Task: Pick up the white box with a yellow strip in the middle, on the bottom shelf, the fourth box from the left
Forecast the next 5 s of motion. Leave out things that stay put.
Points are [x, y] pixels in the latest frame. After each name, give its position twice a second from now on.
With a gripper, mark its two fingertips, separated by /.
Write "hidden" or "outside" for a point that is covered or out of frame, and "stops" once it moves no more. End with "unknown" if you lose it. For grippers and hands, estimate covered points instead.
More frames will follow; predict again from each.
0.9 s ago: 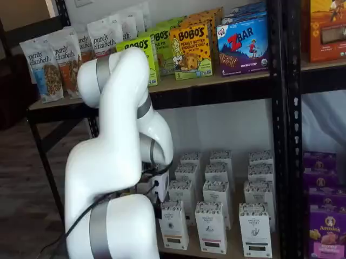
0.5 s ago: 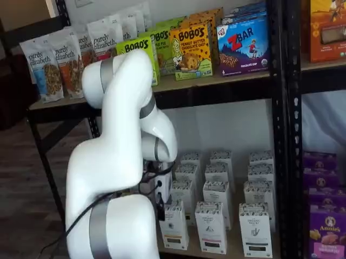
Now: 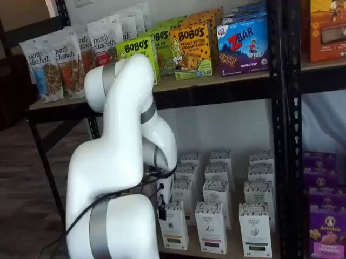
gripper: [163, 214]/[168, 198] [166, 211]/[171, 195] [166, 208]/[171, 193] [167, 209]/[172, 193] [168, 212]/[173, 197] [168, 215]/[173, 200] [168, 215]/[172, 203] [169, 214]/[172, 204] [169, 213]/[171, 204] [168, 214]/[171, 205] [166, 216]/[169, 207]

